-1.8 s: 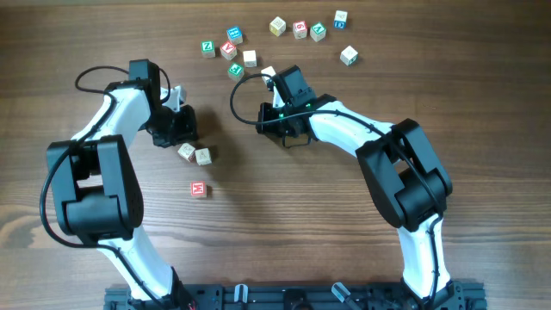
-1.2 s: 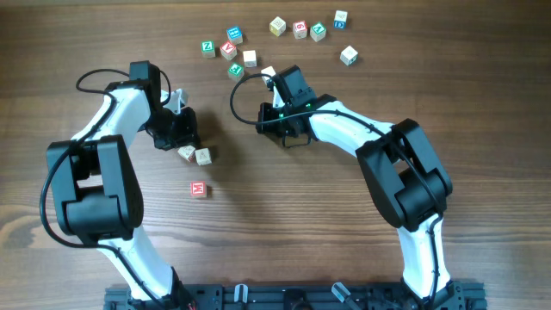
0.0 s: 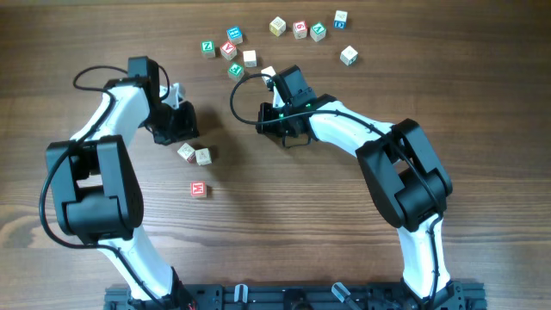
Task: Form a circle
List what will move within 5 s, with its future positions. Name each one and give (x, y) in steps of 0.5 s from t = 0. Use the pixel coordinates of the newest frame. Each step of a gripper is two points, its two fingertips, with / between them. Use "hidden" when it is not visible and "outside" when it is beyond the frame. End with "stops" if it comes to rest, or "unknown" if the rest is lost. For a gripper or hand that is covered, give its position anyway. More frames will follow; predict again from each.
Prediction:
robot's left gripper: (199, 135)/(199, 135) (180, 117)/(180, 117) (148, 176)/(191, 160) (173, 184)/(212, 173) (182, 198)/(214, 191) (185, 193)/(211, 187) (196, 194)/(201, 193) (176, 178)/(183, 177) (185, 182)/(192, 184) (172, 177)/(210, 188) (169, 176)/(211, 175)
robot's right gripper: (258, 127)/(258, 127) (256, 127)/(259, 127) (244, 120)/(266, 125) (241, 117)/(271, 122) stops

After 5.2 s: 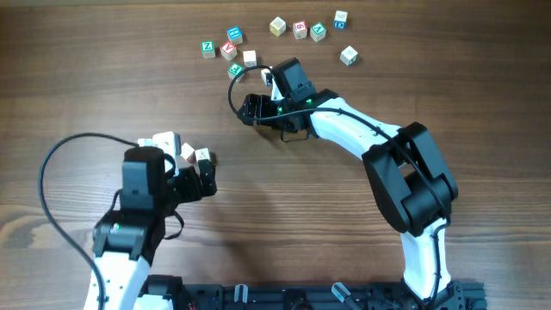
robot's left gripper: (172, 172)/(212, 166) (201, 198)/(201, 198) (190, 203)/(190, 203) (187, 194)/(187, 194) (181, 194)/(181, 194) (184, 195)/(184, 195) (183, 186)/(183, 186) (183, 192)/(183, 192) (184, 183)/(184, 183) (191, 184)/(191, 184) (192, 183)/(192, 183)

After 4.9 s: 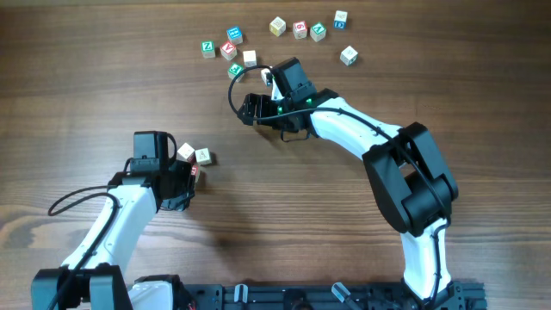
robot's left gripper: (192, 183)/(192, 183) (194, 184)/(194, 184) (194, 181)/(194, 181) (190, 184)/(190, 184) (179, 189)/(179, 189) (181, 186)/(181, 186) (180, 180)/(180, 180) (180, 180)/(180, 180) (183, 177)/(183, 177) stops

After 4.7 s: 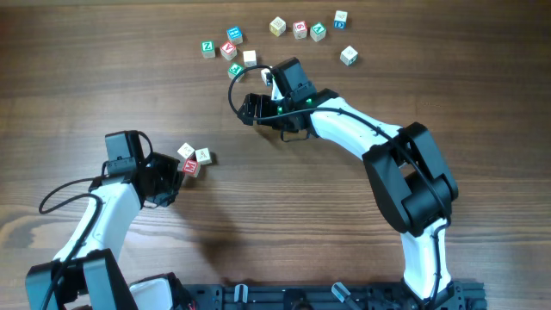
robot's left gripper: (183, 174)/(183, 174) (185, 177)/(185, 177) (163, 159)/(163, 159) (175, 148)/(175, 148) (210, 164)/(210, 164) (190, 164)/(190, 164) (168, 162)/(168, 162) (175, 167)/(175, 167) (178, 173)/(179, 173) (170, 158)/(170, 158) (206, 166)/(207, 166)

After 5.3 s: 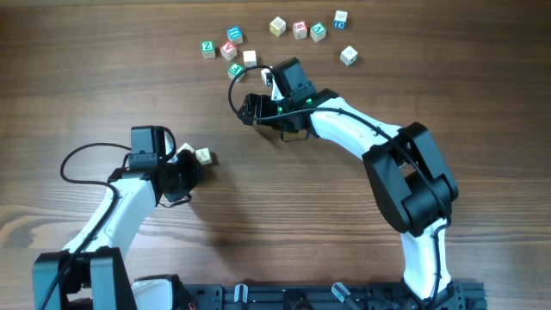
robot's left gripper: (202, 173)/(202, 173) (211, 172)/(211, 172) (161, 171)/(161, 171) (156, 176)/(156, 176) (169, 165)/(169, 165) (169, 160)/(169, 160) (172, 162)/(172, 162) (172, 162)/(172, 162) (174, 162)/(174, 162) stops

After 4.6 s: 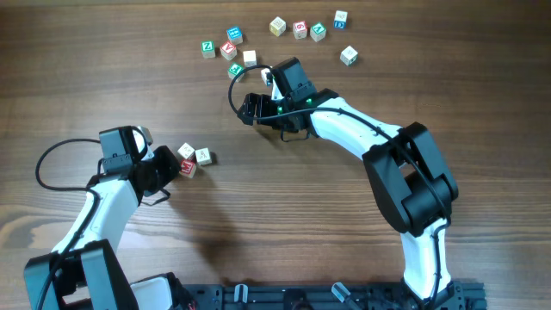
robot's left gripper: (177, 164)/(177, 164) (177, 165)/(177, 165) (177, 165)/(177, 165) (179, 165)/(179, 165) (179, 165)/(179, 165) (179, 165)/(179, 165) (179, 165)/(179, 165) (178, 166)/(178, 166) (179, 166)/(179, 166) (180, 166)/(180, 166) (174, 185)/(174, 185)

